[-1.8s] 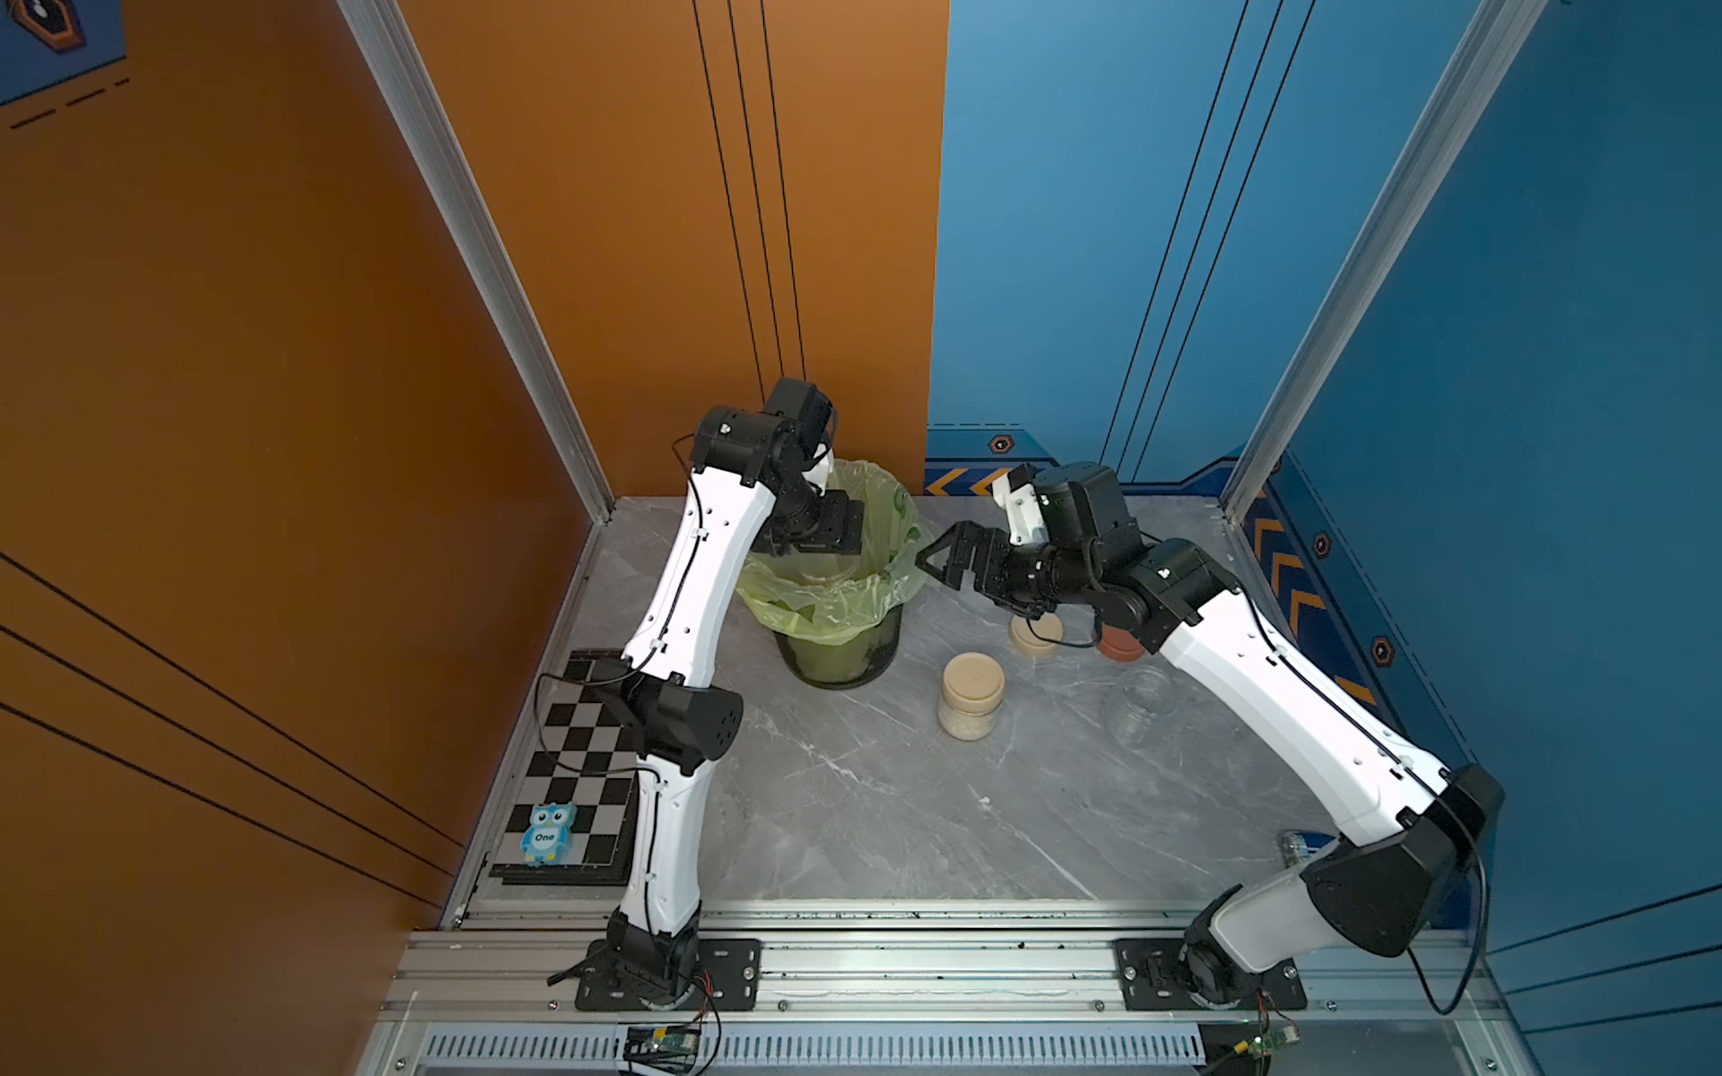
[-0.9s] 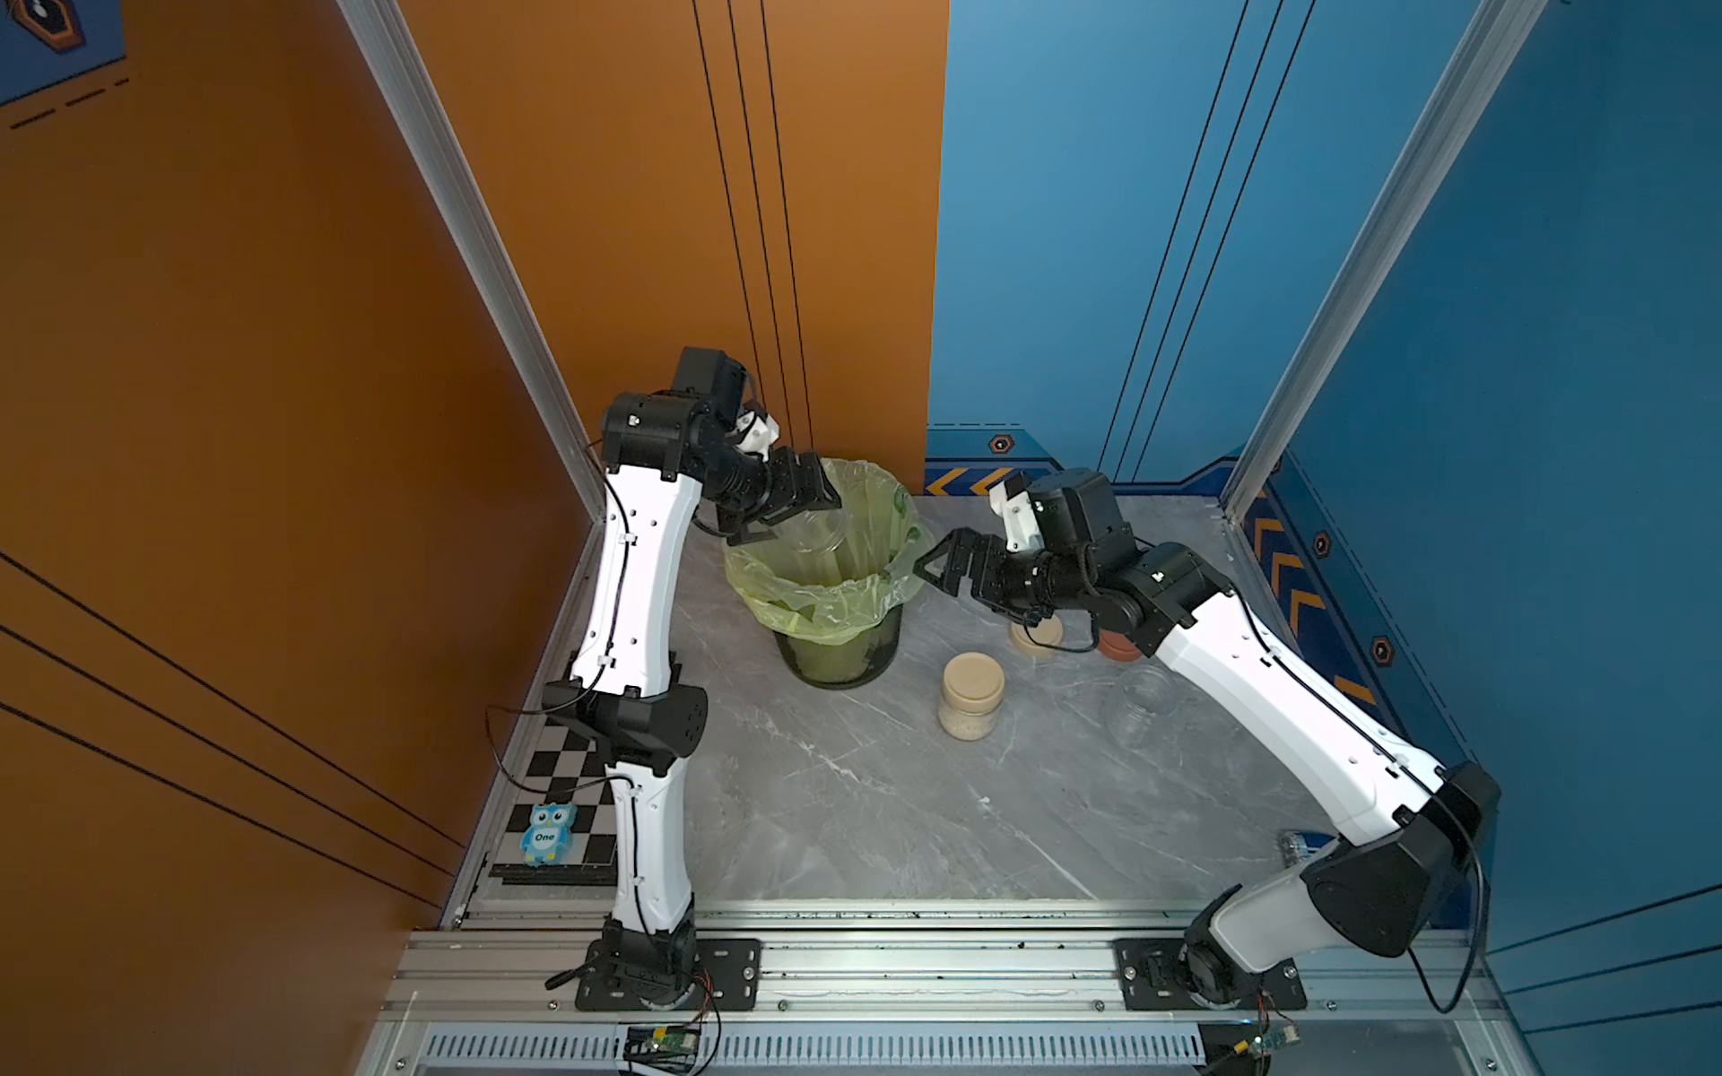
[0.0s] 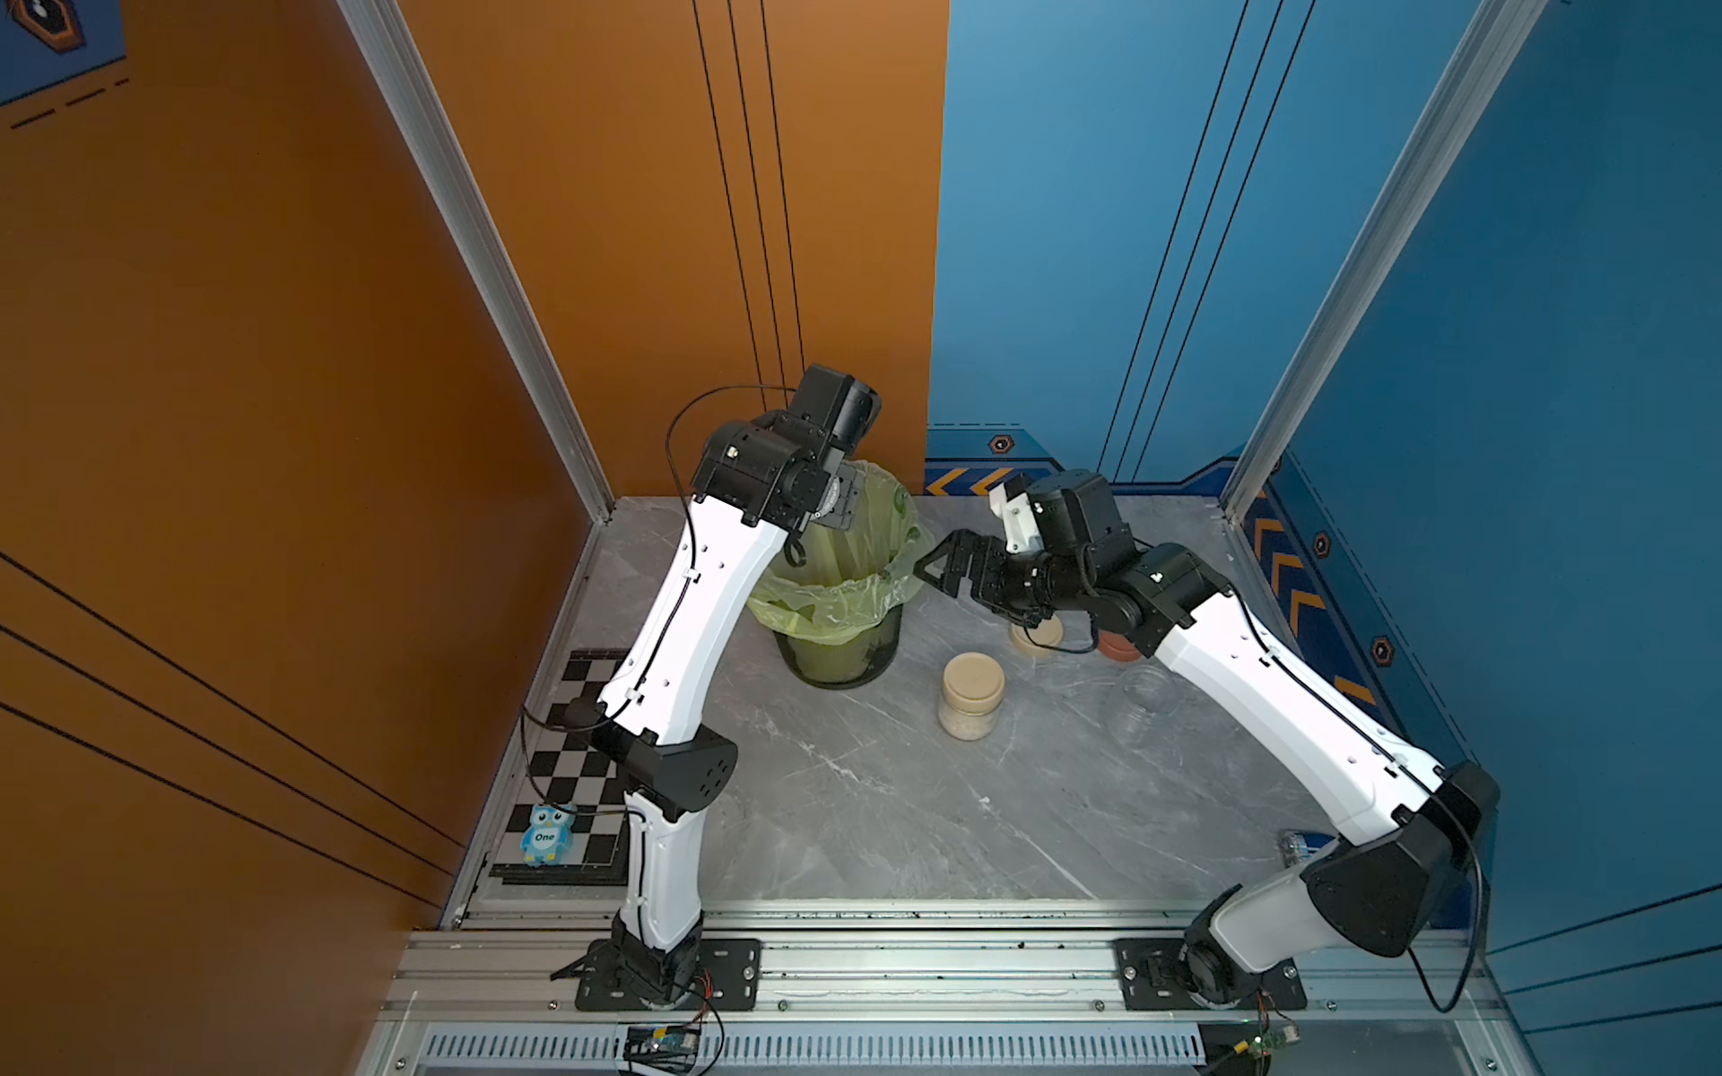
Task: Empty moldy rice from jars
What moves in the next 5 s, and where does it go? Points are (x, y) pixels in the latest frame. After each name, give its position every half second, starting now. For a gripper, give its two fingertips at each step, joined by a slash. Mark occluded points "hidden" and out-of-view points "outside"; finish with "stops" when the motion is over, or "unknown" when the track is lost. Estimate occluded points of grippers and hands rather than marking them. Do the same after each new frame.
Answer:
robot's left gripper: (763, 472)/(832, 493) (764, 481)/(836, 496) (825, 567)/(885, 572) (798, 529)/(863, 532) (776, 511)/(844, 511) (780, 511)/(845, 511) (789, 513)/(845, 512) (802, 505)/(851, 513) (812, 501)/(864, 517) stops
robot's right gripper: (917, 569)/(972, 594) (916, 568)/(972, 593) (916, 569)/(971, 594) (916, 569)/(971, 594) (900, 549)/(951, 585) (899, 514)/(942, 566) (884, 487)/(918, 552) (851, 475)/(881, 545) (819, 471)/(845, 543) (818, 467)/(840, 542) (813, 470)/(827, 544)

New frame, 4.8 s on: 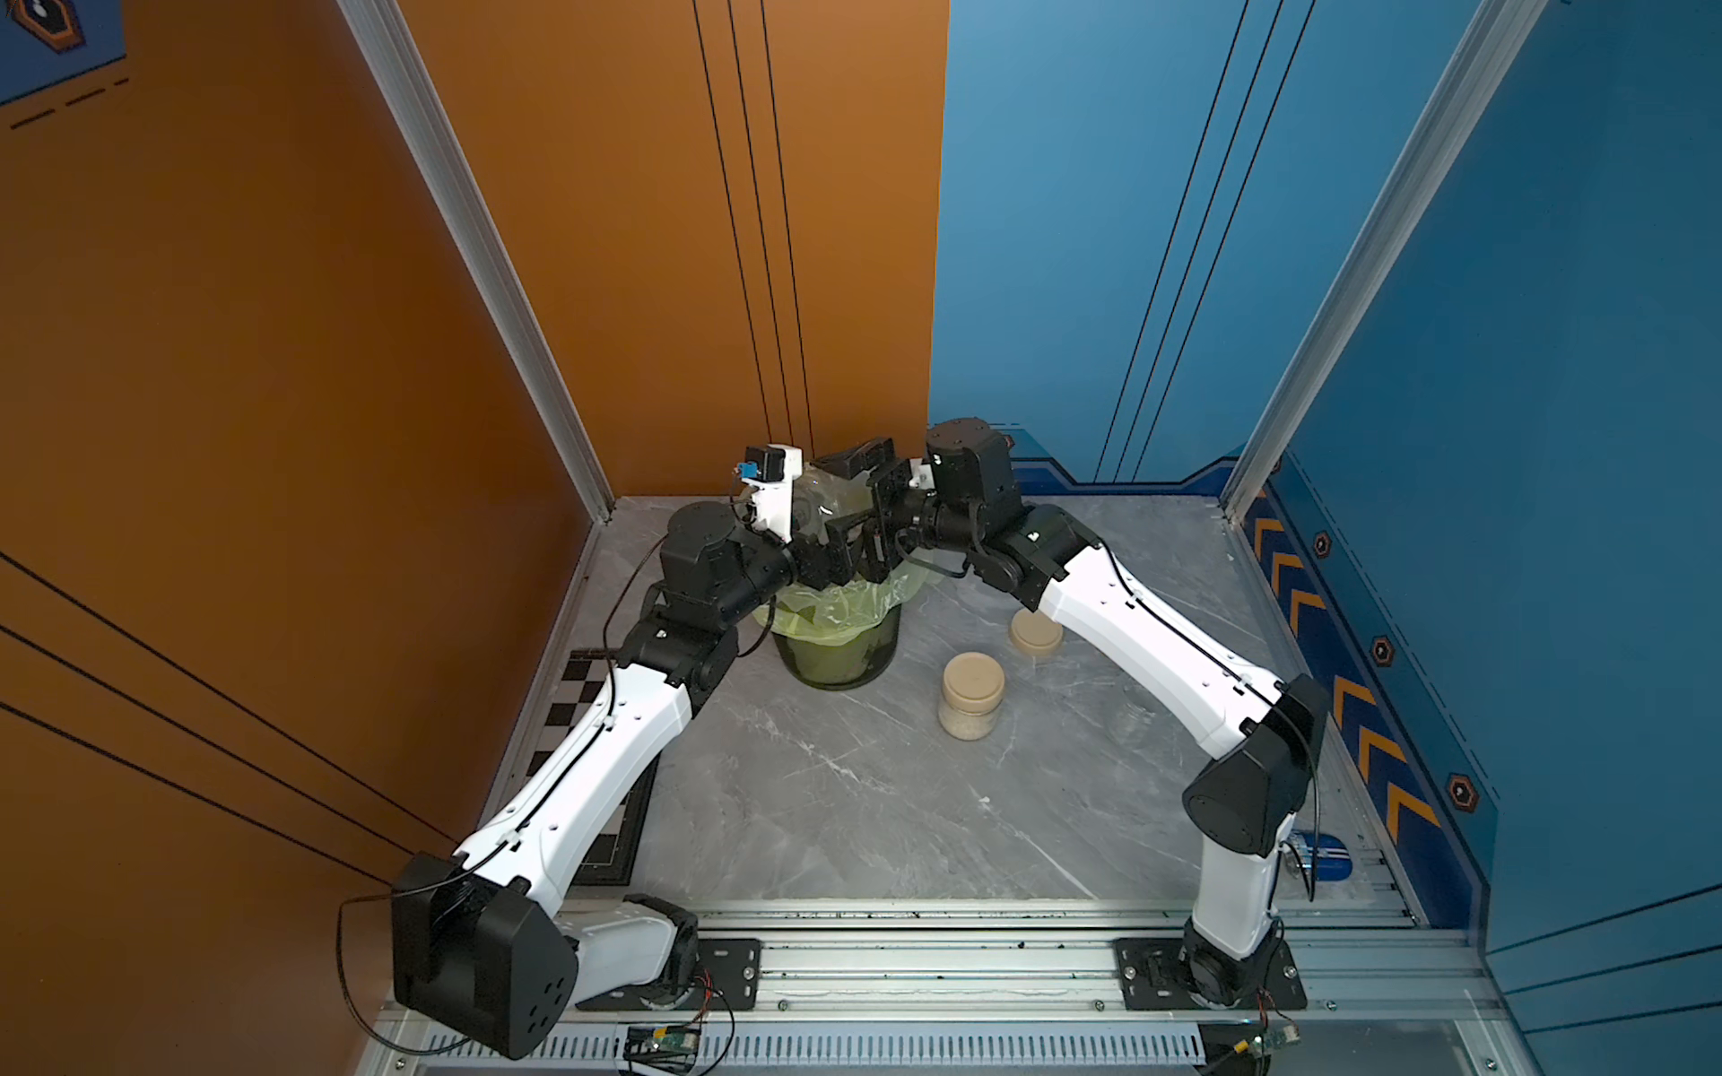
clear glass jar without lid: (842, 506) (847, 509) (853, 512) (861, 514) (861, 519) (866, 541) (885, 570) (912, 616) (903, 680) (889, 722) (877, 746)
robot's left gripper: (823, 498)/(876, 516) (822, 504)/(875, 520) (805, 493)/(867, 510) (785, 482)/(848, 504) (765, 504)/(831, 529) (759, 565)/(824, 589) (764, 598)/(826, 621) (762, 626)/(823, 651) (762, 649)/(821, 672) (771, 657)/(828, 677) (774, 667)/(830, 685)
robot's right gripper: (812, 466)/(830, 542) (813, 473)/(826, 545) (820, 473)/(836, 539) (839, 463)/(854, 526) (837, 468)/(860, 522) (840, 493)/(873, 532) (842, 559)/(889, 565) (875, 639)/(930, 623) (874, 704)/(927, 672) (868, 744)/(917, 706) (841, 764)/(887, 722)

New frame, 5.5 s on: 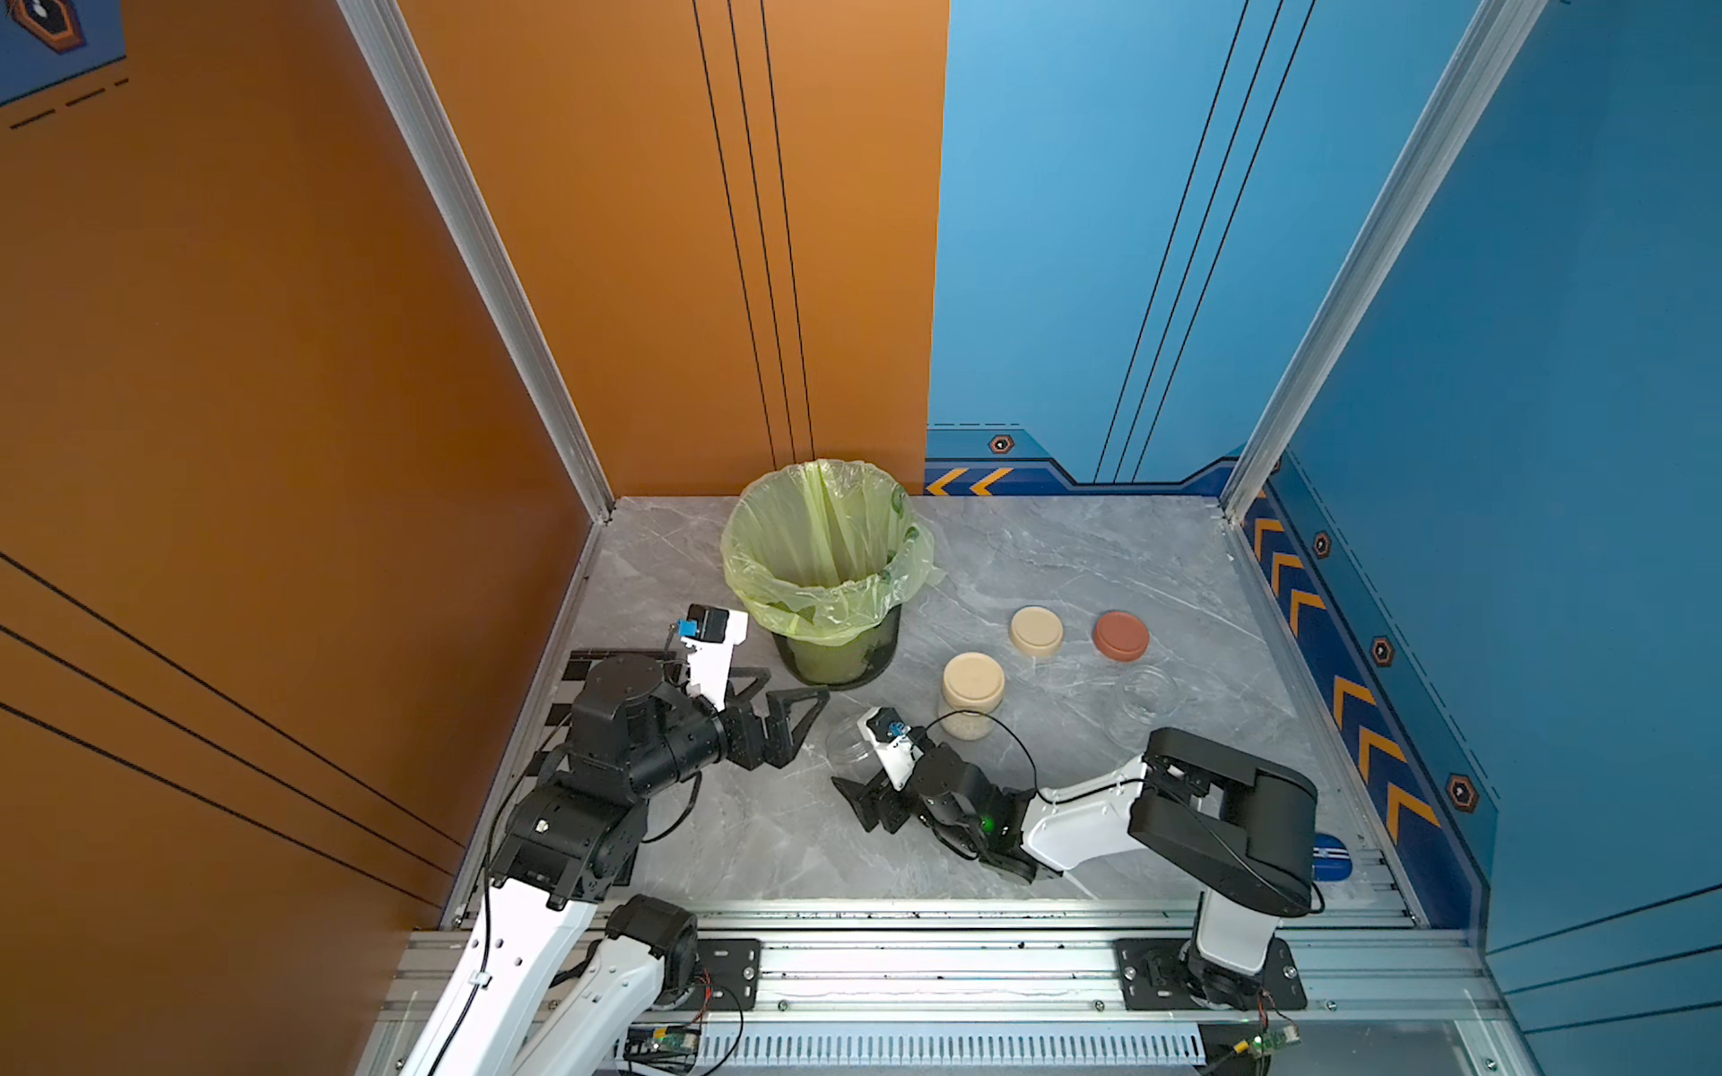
robot's left gripper: (769, 674)/(826, 694) (767, 682)/(824, 701) (766, 682)/(823, 701) (766, 682)/(823, 700) (764, 684)/(822, 701) (763, 681)/(822, 699) (765, 674)/(825, 695) (771, 659)/(831, 683) (778, 641)/(838, 665) (805, 640)/(863, 665) (834, 656)/(891, 690)
robot's right gripper: (836, 779)/(880, 737) (844, 784)/(887, 743) (862, 814)/(912, 765) (866, 804)/(919, 754) (879, 809)/(931, 756) (877, 824)/(924, 763) (898, 795)/(952, 738) (924, 714)/(990, 682) (928, 685)/(996, 671) (937, 688)/(1006, 675) (938, 698)/(1006, 685)

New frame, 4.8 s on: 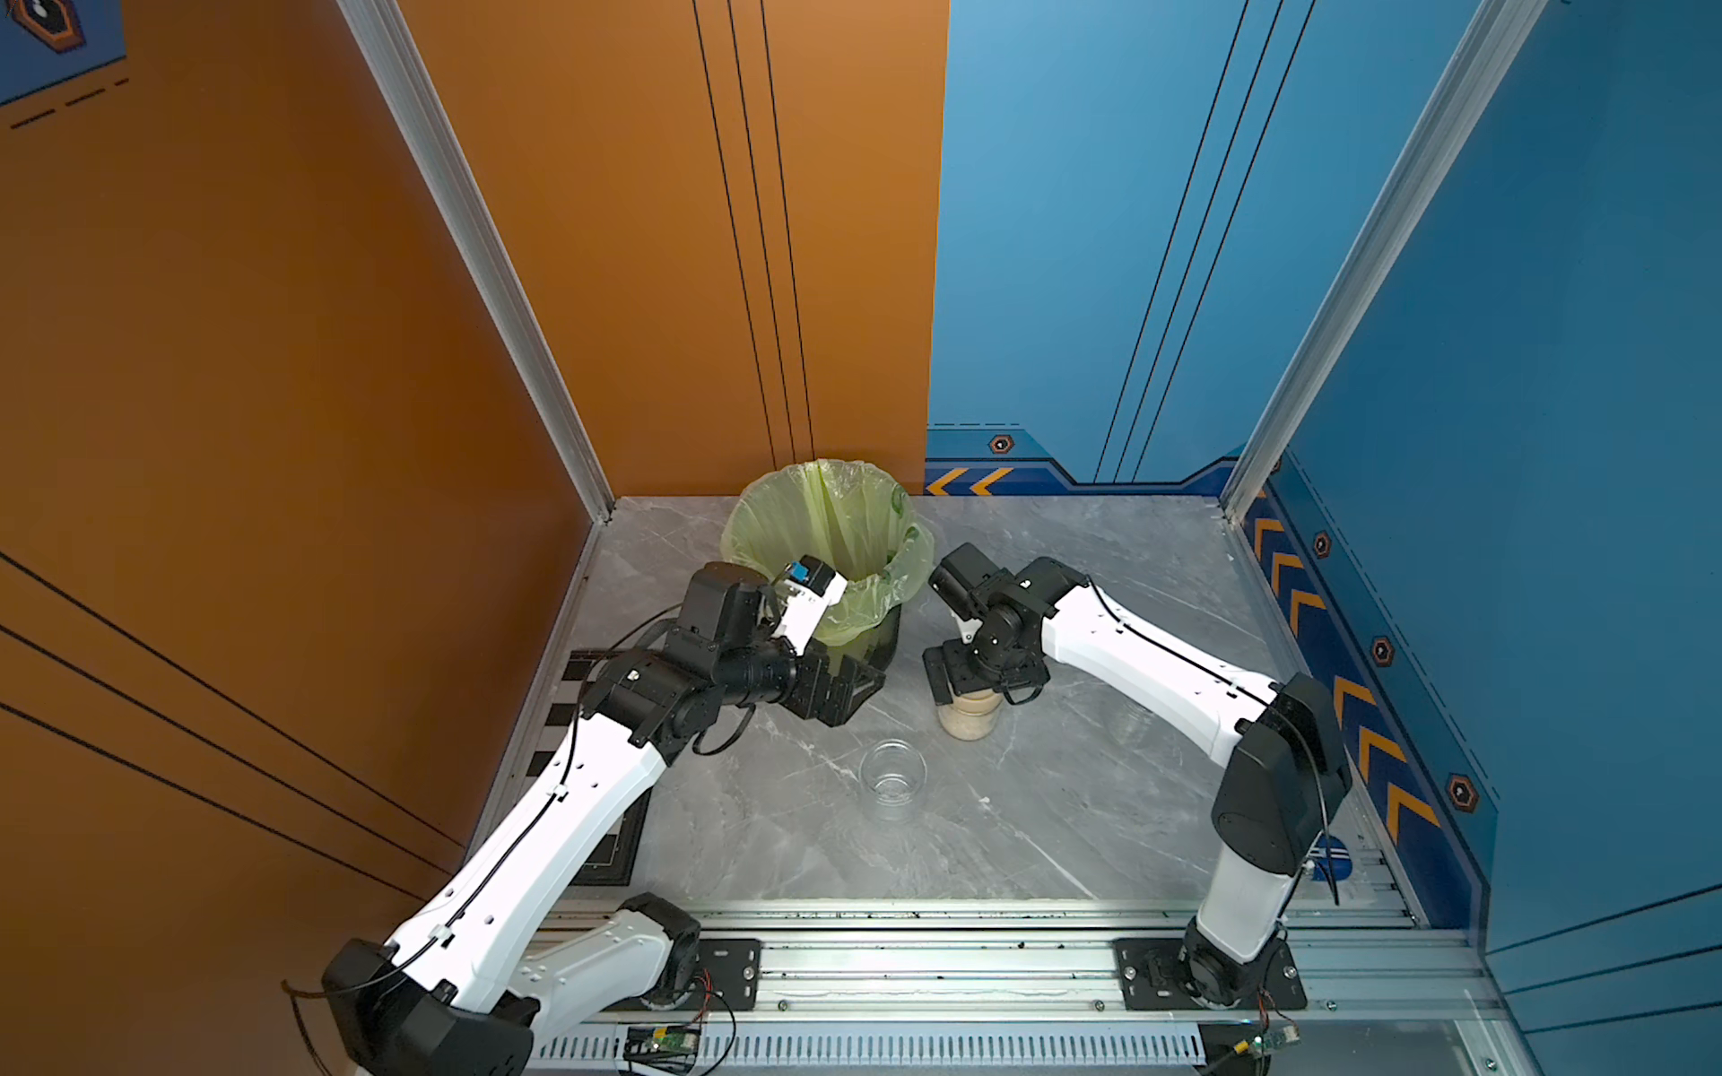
rice jar with beige lid: (971, 694) (971, 694) (969, 697) (969, 697) (974, 687) (978, 672) (960, 658) (942, 643) (915, 611) (891, 573) (883, 570)
robot's left gripper: (826, 651)/(882, 682) (839, 660)/(896, 696) (829, 664)/(887, 700) (820, 668)/(880, 705) (817, 669)/(876, 705) (806, 644)/(867, 680) (822, 633)/(877, 678) (838, 628)/(884, 690) (851, 597)/(896, 661) (810, 527)/(861, 572) (806, 541)/(864, 597)
robot's right gripper: (938, 694)/(1006, 681) (938, 702)/(1006, 688) (937, 706)/(1003, 692) (939, 706)/(996, 694) (941, 704)/(999, 692) (951, 678)/(1013, 665) (927, 652)/(989, 640) (913, 638)/(972, 632) (890, 597)/(940, 610) (870, 552)/(911, 577) (864, 548)/(905, 576)

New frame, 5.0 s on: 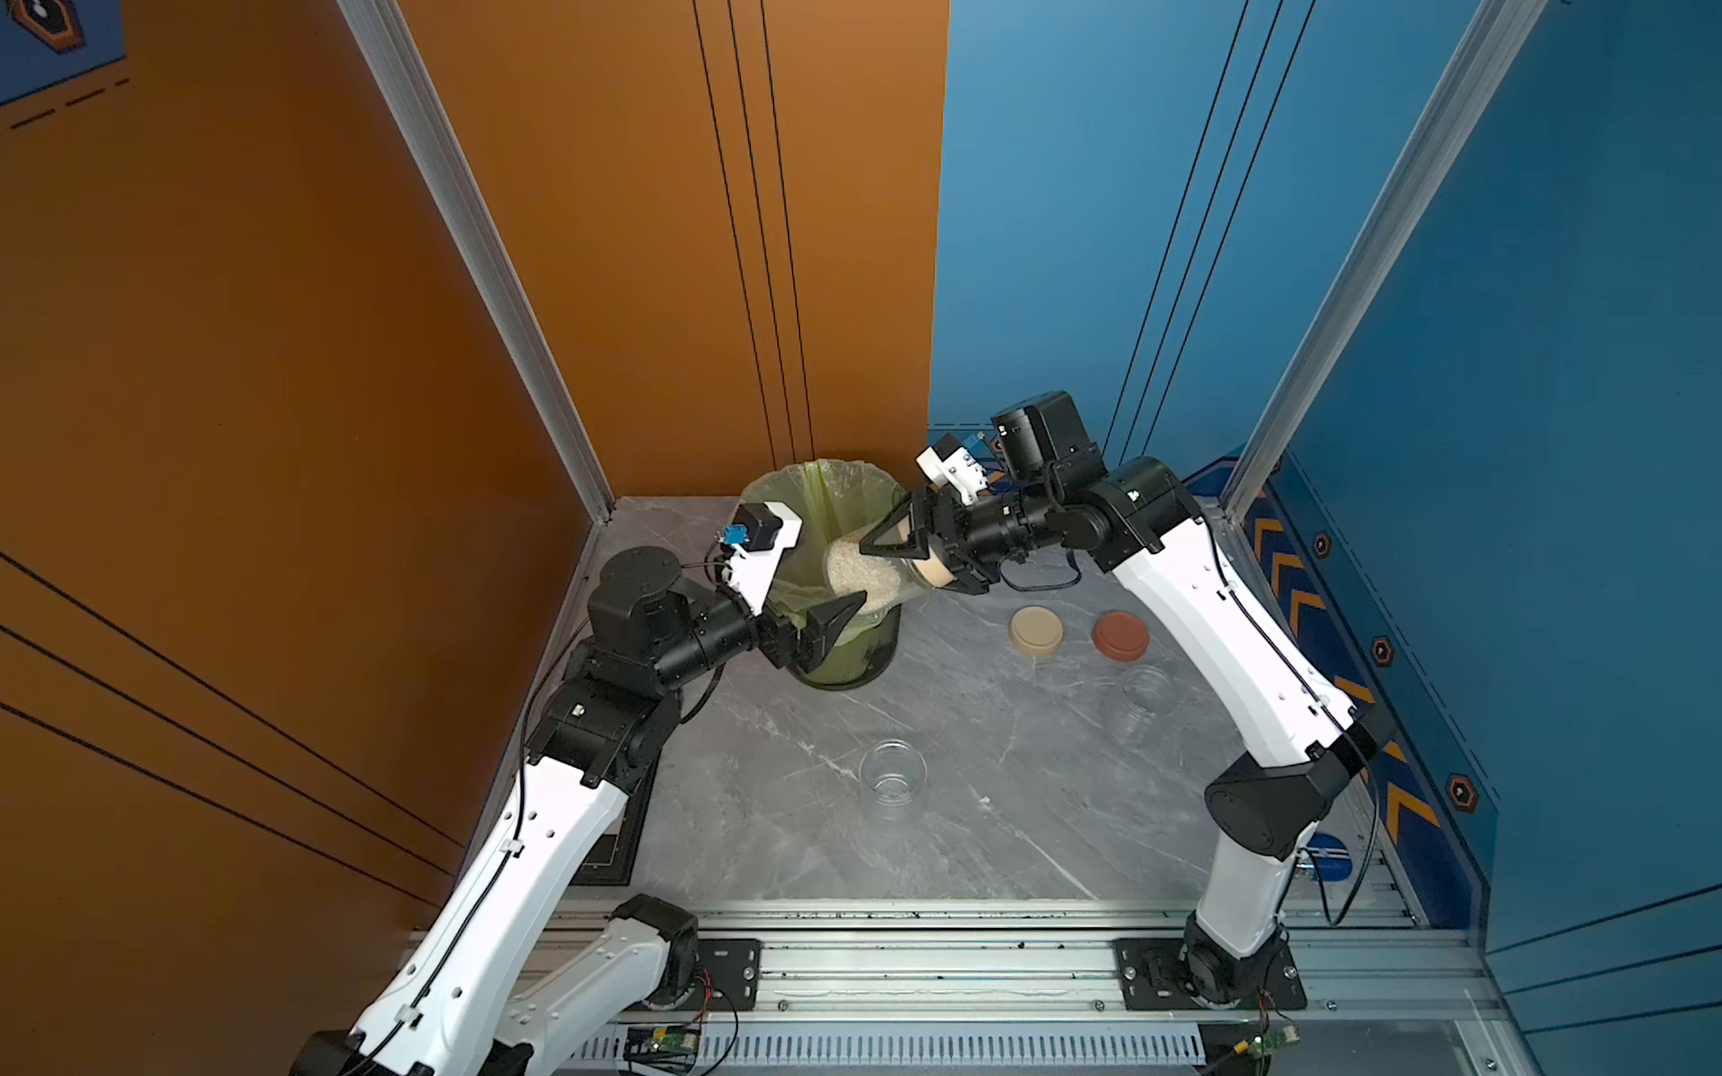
rice jar with beige lid: (883, 570) (883, 581) (883, 593) (885, 612) (869, 597) (856, 554) (856, 538) (859, 542) (865, 547) (887, 554) (896, 568)
robot's left gripper: (806, 541)/(864, 597) (827, 552)/(887, 616) (827, 554)/(884, 618) (831, 544)/(876, 602) (806, 505)/(849, 548) (802, 491)/(836, 493) (809, 484)/(832, 491) (803, 493)/(825, 504) (810, 499)/(833, 513) (781, 524)/(830, 557) (815, 546)/(874, 604)
robot's right gripper: (864, 548)/(905, 576) (856, 555)/(900, 584) (855, 566)/(900, 590) (860, 599)/(902, 618) (851, 583)/(889, 603) (840, 534)/(871, 560) (843, 505)/(861, 540) (848, 507)/(861, 543) (848, 512)/(864, 548) (861, 513)/(897, 545) (875, 541)/(923, 572)

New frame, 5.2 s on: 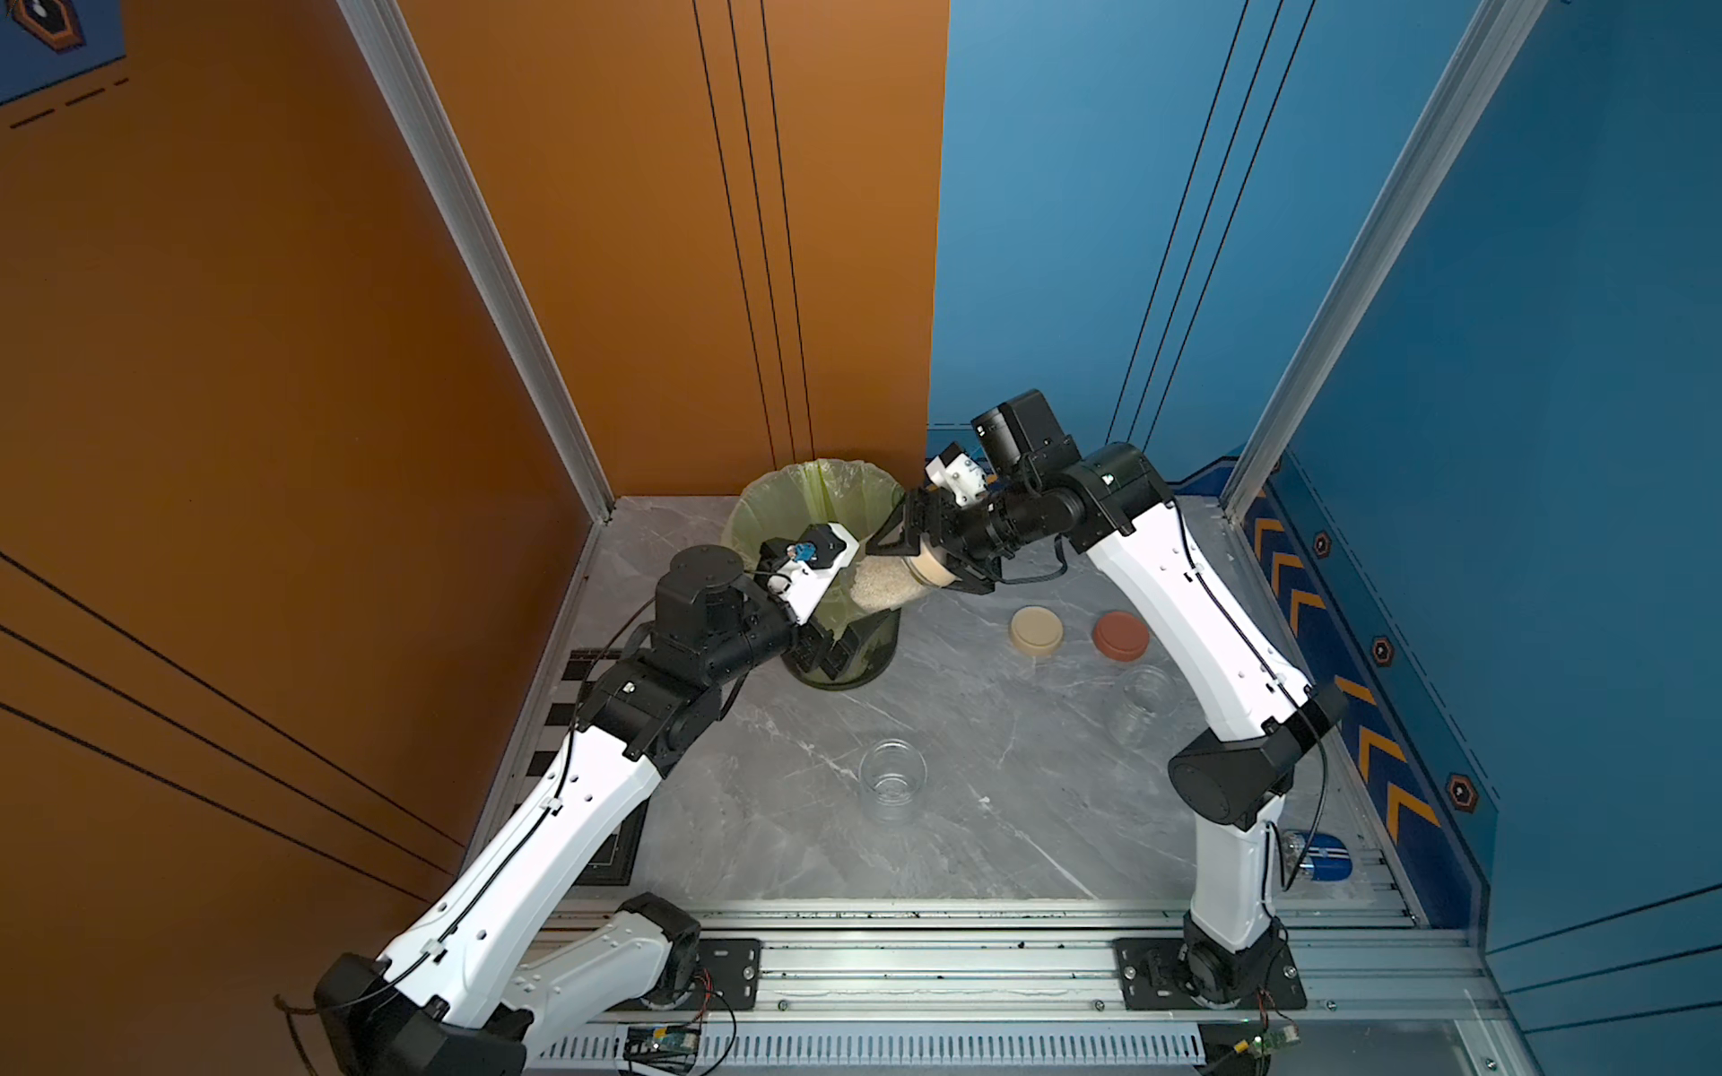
rice jar with beige lid: (896, 576) (884, 585) (881, 590) (879, 595) (874, 599) (869, 603) (866, 608) (866, 607) (864, 605) (864, 605) (855, 587)
robot's left gripper: (832, 552)/(887, 614) (846, 545)/(898, 610) (852, 546)/(901, 613) (860, 549)/(905, 612) (859, 552)/(907, 618) (849, 571)/(892, 633) (856, 581)/(892, 637) (854, 578)/(892, 639) (855, 580)/(889, 635) (854, 581)/(893, 638) (843, 559)/(886, 608)
robot's right gripper: (871, 550)/(920, 579) (855, 558)/(906, 585) (849, 566)/(902, 589) (852, 573)/(906, 592) (853, 579)/(907, 598) (839, 594)/(886, 610) (839, 603)/(886, 615) (839, 605)/(885, 617) (835, 603)/(881, 614) (834, 604)/(880, 613) (826, 590)/(878, 602)

